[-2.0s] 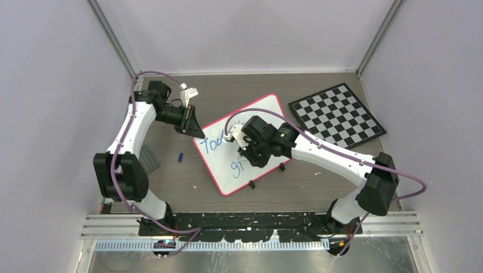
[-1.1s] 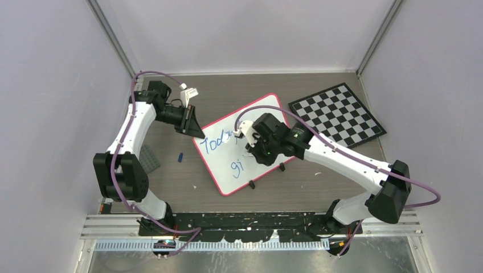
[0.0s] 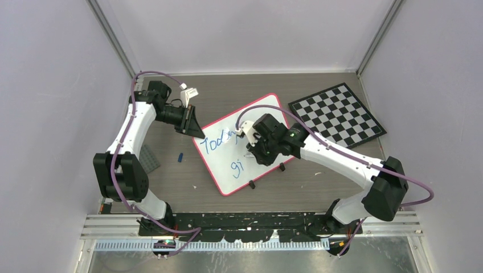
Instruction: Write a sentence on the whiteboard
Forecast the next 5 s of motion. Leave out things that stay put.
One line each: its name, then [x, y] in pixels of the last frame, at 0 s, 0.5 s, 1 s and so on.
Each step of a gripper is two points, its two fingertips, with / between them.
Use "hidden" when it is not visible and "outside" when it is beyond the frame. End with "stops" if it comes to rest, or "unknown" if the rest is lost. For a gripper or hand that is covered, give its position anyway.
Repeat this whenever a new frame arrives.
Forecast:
white whiteboard marker: [259, 157] [257, 156] [257, 160] [260, 166] [259, 168] [257, 165] [258, 162] [261, 160] [262, 159] [264, 158] [265, 157]
robot's right gripper: [259, 162]/[261, 160] [258, 160]/[259, 158] [258, 163]/[259, 161] [261, 171]/[262, 169] [260, 174]/[261, 172] [257, 168]/[259, 166] [260, 166]/[261, 164] [261, 164]/[262, 162] [262, 164]/[263, 162] [265, 162]/[266, 160] [267, 161]/[268, 159]

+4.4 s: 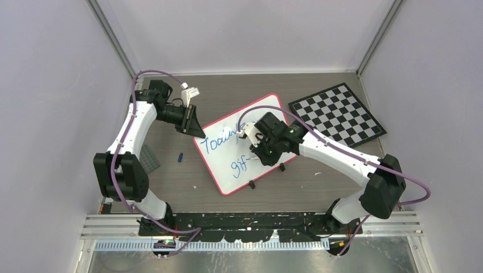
white whiteboard marker: [263, 158] [266, 157] [263, 155] [263, 158] [265, 164] [267, 163] [269, 161] [268, 161] [267, 156] [267, 146] [270, 136]
robot's left gripper: [204, 135]/[206, 136] [204, 135]/[206, 136] [205, 135]/[206, 136] [204, 135]/[206, 136] [204, 135]/[206, 136] [204, 136]/[206, 136] [204, 136]/[206, 136] [204, 136]/[206, 136] [204, 135]/[206, 136] [176, 109]/[185, 109] [162, 147]/[171, 146]
robot's right gripper: [265, 162]/[266, 160] [267, 161]/[268, 159] [263, 159]/[264, 157] [262, 159]/[263, 157] [266, 168]/[267, 166] [268, 166]/[269, 165] [270, 164]/[270, 162] [271, 164]/[272, 162] [269, 162]/[270, 160] [265, 150]/[267, 148] [271, 138]/[273, 137]

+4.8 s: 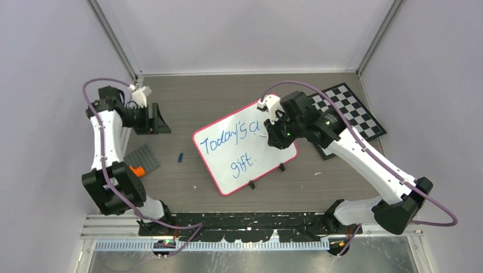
white whiteboard marker: [269, 138] [272, 132] [275, 126] [275, 123] [274, 119] [272, 119] [270, 132] [270, 139] [268, 142] stops
blue marker cap: [180, 158] hidden hidden hidden [166, 91] [209, 122] hidden hidden hidden hidden hidden
robot's left gripper: [159, 131]/[170, 130] [171, 158]/[177, 159] [177, 160]/[183, 161] [174, 157]/[175, 157] [161, 109]/[162, 109] [210, 123]/[211, 123] [230, 145]/[230, 146] [232, 143]/[232, 143] [233, 143]/[233, 144] [234, 146]/[234, 147] [234, 147]/[234, 148]
robot's right gripper: [270, 143]/[271, 141] [274, 130]/[276, 128] [275, 130]/[277, 128] [276, 129]/[278, 127] [274, 126]/[276, 124] [274, 123]/[275, 122] [266, 142]/[266, 141] [264, 148]/[265, 147] [263, 153]/[264, 153] stops

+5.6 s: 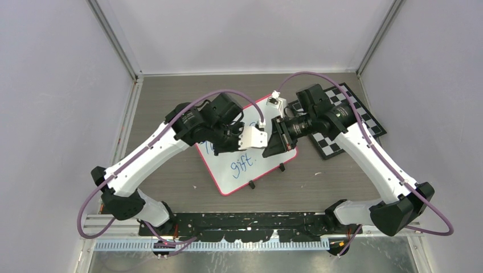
white whiteboard marker: [268, 146] hidden hidden hidden hidden hidden hidden [263, 137] [261, 139] [259, 141] [255, 133]
robot's left gripper: [235, 149]/[235, 150] [236, 148]/[236, 149] [238, 149]/[238, 150] [242, 149]/[242, 150] [243, 152]/[243, 153] [242, 154]/[242, 155] [243, 154]/[242, 156] [234, 124]/[238, 144] [247, 132]/[248, 145] [250, 147]/[250, 149] [247, 138]/[247, 141]
robot's right gripper: [263, 155]/[264, 154] [263, 154]/[264, 154] [263, 154]/[264, 154] [261, 156]/[262, 155] [261, 159]/[262, 159] [260, 162]/[261, 161] [261, 162]/[262, 161] [264, 145]/[265, 145] [258, 149]/[259, 148] [258, 152]/[258, 152] [259, 145]/[263, 140]

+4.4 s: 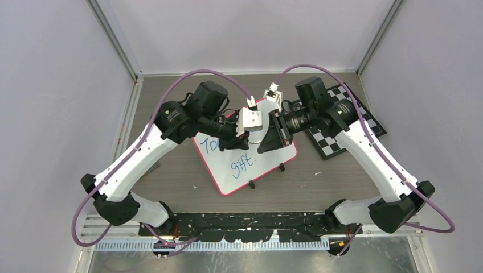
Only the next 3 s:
white whiteboard marker: [260, 142] [255, 134] [231, 111] [163, 92] [166, 132] [170, 152] [172, 154]
blue marker cap: hidden hidden [234, 125] hidden hidden [168, 164] [168, 164]
robot's left gripper: [250, 145]/[250, 147] [249, 141]/[249, 144] [226, 118]/[227, 120] [159, 104]/[161, 104] [164, 151]/[165, 151] [166, 161]/[170, 161] [165, 161]/[173, 162]
robot's right gripper: [258, 151]/[258, 150] [258, 148]/[261, 144] [274, 116]/[285, 111] [309, 111]/[323, 112] [316, 125]/[330, 128] [316, 127]/[329, 130] [315, 130]/[329, 132]

